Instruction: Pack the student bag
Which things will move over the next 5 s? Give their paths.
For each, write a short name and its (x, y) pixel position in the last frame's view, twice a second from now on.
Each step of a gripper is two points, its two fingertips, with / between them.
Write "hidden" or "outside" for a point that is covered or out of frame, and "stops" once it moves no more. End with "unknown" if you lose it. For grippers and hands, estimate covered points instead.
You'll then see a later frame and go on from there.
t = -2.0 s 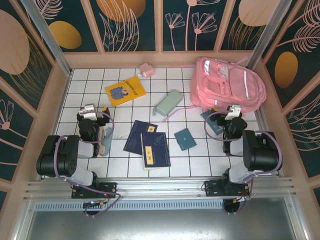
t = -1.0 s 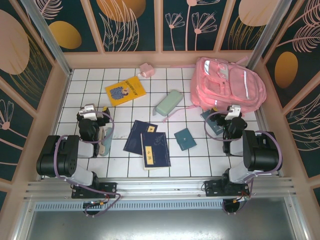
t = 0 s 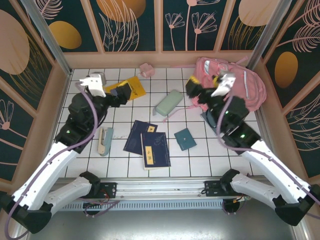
pink backpack: (226, 86) (226, 86) (226, 85) (225, 84) (223, 83) (222, 83) (220, 84) (218, 85) (215, 86) (199, 93) (194, 96)
thin teal notebook: (215, 121) (215, 121) (214, 120) (205, 117) (182, 113) (167, 109) (167, 109) (167, 109) (167, 109) (161, 109) (156, 109)
green pencil case: (169, 103) (169, 103) (169, 103) (169, 103) (162, 99) (152, 94) (152, 94) (152, 94) (152, 93) (151, 93) (149, 92)
robot's left gripper: (106, 81)/(127, 82) (115, 103)/(133, 101) (121, 113)/(138, 112) (120, 111)/(137, 110) (121, 112)/(138, 111) (119, 111)/(136, 110) (125, 113)/(142, 112) (142, 108)/(156, 107) (143, 108)/(157, 108) (139, 106)/(154, 105) (143, 109)/(157, 106)
robot's right gripper: (192, 77)/(213, 77) (194, 101)/(210, 108) (217, 109)/(230, 120) (210, 116)/(223, 125) (180, 113)/(195, 116) (165, 106)/(180, 108) (192, 119)/(208, 124) (239, 88)/(249, 100) (225, 91)/(237, 100) (183, 108)/(196, 115) (177, 110)/(188, 115)

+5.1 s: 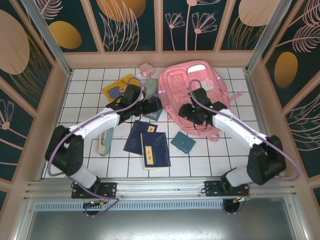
pink backpack: (194, 97) (194, 97) (195, 97) (195, 96) (195, 93) (196, 91) (197, 91) (197, 90) (196, 88) stops
robot's left gripper: (147, 109)/(160, 105) (160, 103)/(172, 98) (168, 99)/(176, 97) (173, 99)/(173, 99) (175, 94)/(175, 93) (178, 86)/(178, 86) (179, 85)/(179, 85) (180, 84)/(180, 84) (178, 84)/(178, 83) (179, 85)/(179, 84) (183, 81)/(183, 80)
robot's right gripper: (182, 113)/(191, 117) (201, 119)/(207, 125) (201, 123)/(207, 129) (208, 124)/(215, 131) (220, 112)/(226, 119) (187, 105)/(199, 108) (181, 115)/(188, 119) (180, 112)/(186, 117) (177, 106)/(182, 110) (173, 106)/(182, 111) (185, 114)/(191, 121)

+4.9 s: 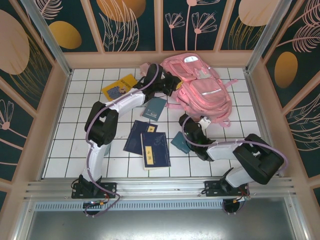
pink backpack: (198, 88) (199, 87) (199, 87) (200, 88) (202, 89) (205, 91) (203, 92) (201, 92) (198, 92) (199, 93) (202, 93)
robot's left gripper: (181, 82)/(181, 82) (183, 81)/(183, 81) (183, 82)/(183, 81) (183, 83)/(183, 82) (184, 86)/(184, 86) (185, 90)/(186, 88) (166, 102)/(169, 96) (178, 109)/(181, 104) (176, 115)/(180, 110) (182, 109)/(184, 106) (185, 108)/(185, 108)
robot's right gripper: (185, 115)/(192, 122) (185, 109)/(191, 116) (186, 107)/(187, 109) (190, 110)/(190, 110) (194, 115)/(195, 115) (197, 118)/(197, 119) (194, 121)/(194, 121) (191, 121)/(192, 121) (192, 119)/(192, 119) (191, 120)/(191, 120) (196, 123)/(196, 123)

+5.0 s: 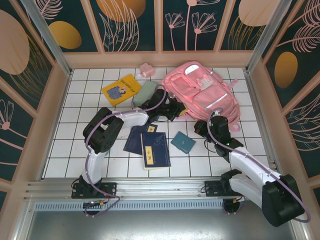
robot's left gripper: (185, 109)/(185, 109) (180, 110)/(180, 110) (180, 110)/(180, 110) (181, 110)/(181, 110) (181, 110)/(181, 109) (182, 109)/(182, 109) (181, 110)/(181, 109) (174, 110)/(177, 106) (181, 116)/(184, 112) (185, 111)/(187, 109) (182, 112)/(182, 112)
robot's right gripper: (196, 123)/(197, 123) (200, 126)/(201, 126) (189, 130)/(195, 134) (188, 126)/(192, 131) (187, 124)/(191, 129) (188, 124)/(190, 127) (190, 125)/(190, 125) (194, 125)/(194, 125) (195, 124)/(195, 124) (195, 124)/(195, 124) (199, 126)/(199, 126)

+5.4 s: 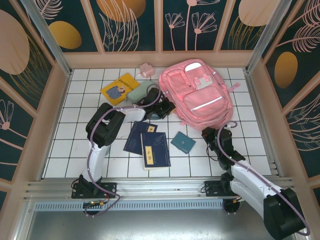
robot's left gripper: (174, 108)/(174, 108) (176, 109)/(176, 109) (177, 110)/(178, 109) (178, 110)/(178, 109) (178, 110)/(178, 109) (174, 107)/(174, 107) (170, 96)/(175, 91) (158, 105)/(165, 99) (170, 119)/(177, 113) (177, 116)/(178, 115) (176, 117)/(176, 116)
robot's right gripper: (205, 129)/(205, 129) (183, 125)/(189, 129) (182, 123)/(186, 127) (188, 123)/(188, 123) (197, 128)/(197, 128) (208, 130)/(208, 130) (201, 127)/(202, 127) (187, 126)/(187, 126) (188, 123)/(188, 124) (190, 125)/(190, 125) (197, 128)/(197, 128)

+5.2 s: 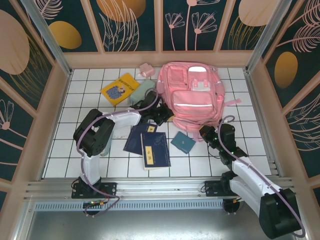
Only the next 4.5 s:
pink backpack: (191, 97) (197, 97) (204, 97) (210, 97) (209, 97) (208, 97) (208, 97) (204, 98) stops
robot's left gripper: (172, 116)/(172, 116) (169, 114)/(170, 114) (172, 101)/(173, 101) (170, 95)/(177, 92) (173, 114)/(181, 110) (177, 120)/(183, 115) (181, 117)/(181, 117) (172, 112)/(172, 111) stops
robot's right gripper: (201, 128)/(201, 129) (212, 125)/(212, 126) (212, 124)/(212, 124) (208, 129)/(208, 129) (200, 128)/(200, 128) (197, 127)/(197, 127) (198, 128)/(198, 128) (205, 126)/(205, 126) (217, 126)/(217, 126) (223, 123)/(223, 124)

